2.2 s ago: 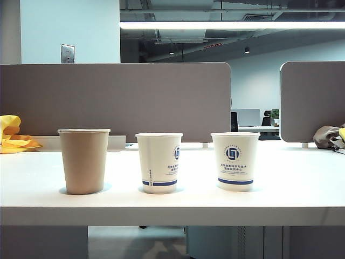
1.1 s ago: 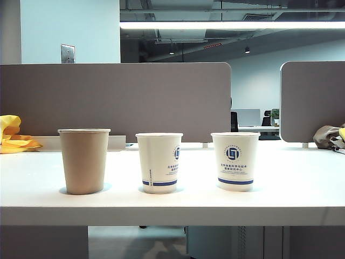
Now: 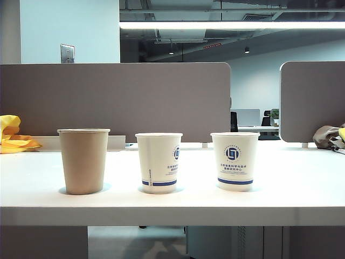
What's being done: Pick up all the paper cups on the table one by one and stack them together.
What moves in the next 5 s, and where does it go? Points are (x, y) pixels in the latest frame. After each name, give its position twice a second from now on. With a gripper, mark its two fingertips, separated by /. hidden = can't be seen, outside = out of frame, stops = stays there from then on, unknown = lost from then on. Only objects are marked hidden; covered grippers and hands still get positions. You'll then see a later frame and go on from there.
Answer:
brown paper cup: (84, 161) (84, 161) (84, 161) (84, 161) (84, 161) (84, 161) (84, 161) (84, 161) (84, 161) (89, 160) (92, 159)
white paper cup with blue logo: (235, 161) (235, 161) (235, 161) (235, 161) (235, 161) (235, 161) (234, 161) (231, 160) (231, 160) (231, 160) (220, 132)
robot's left gripper: outside outside (39, 15)/(41, 14) (68, 57)/(70, 56) (63, 96)/(72, 89) (67, 118)/(77, 113) (45, 128)/(56, 124) (44, 128)/(55, 125) (43, 132)/(54, 128) (51, 143)/(62, 139) (55, 120)/(65, 116)
robot's right gripper: outside outside outside (268, 71)/(272, 74) (266, 92)/(276, 97) (262, 118)/(276, 125) (261, 118)/(276, 126) (247, 129)/(263, 137) (241, 124)/(256, 132) (239, 138)/(252, 145) (246, 141)/(246, 142)

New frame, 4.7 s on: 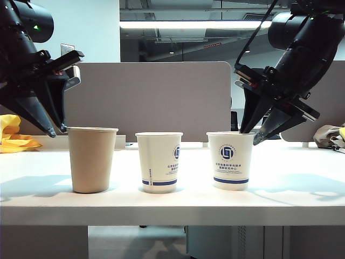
brown paper cup: (92, 159) (91, 160) (91, 160) (91, 160) (91, 160) (91, 160) (91, 160) (96, 139) (103, 112) (111, 85) (134, 65)
white paper cup with blue logo: (231, 160) (213, 113) (178, 84) (165, 108) (156, 139) (154, 152) stops
robot's left gripper: (55, 138)/(66, 133) (60, 118)/(70, 113) (88, 93)/(96, 85) (86, 87)/(94, 78) (81, 90)/(89, 82) (77, 97)/(86, 90) (60, 119)/(70, 114) (65, 138)/(75, 133) (76, 136)/(78, 135) (86, 71)/(88, 70) (109, 50)/(111, 48)
robot's right gripper: (240, 138)/(252, 145) (239, 123)/(240, 123) (192, 73)/(193, 73) (174, 97)/(175, 97) (178, 113)/(183, 115) (171, 71)/(187, 81) (176, 64)/(192, 76) (178, 65)/(195, 77) (179, 65)/(196, 78) (183, 69)/(200, 80) (189, 70)/(206, 80)

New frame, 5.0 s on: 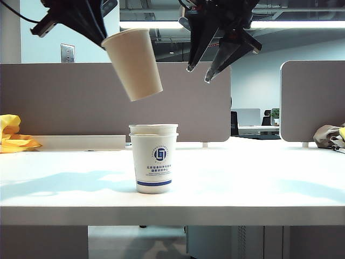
brown paper cup: (135, 64) (148, 85) (137, 102) (150, 136) (153, 140) stops
robot's left gripper: (110, 50)/(111, 48) (124, 72)/(125, 71) (115, 86)/(117, 85) (114, 96)/(135, 81) (121, 94)/(133, 87) (112, 86)/(124, 79) (112, 10)/(123, 2) outside outside outside outside
robot's right gripper: (189, 70)/(206, 80) (191, 62)/(207, 73) (194, 63)/(211, 74) (195, 63)/(212, 74) (197, 63)/(214, 74) (199, 56)/(215, 65) (191, 0)/(206, 11) outside outside outside outside

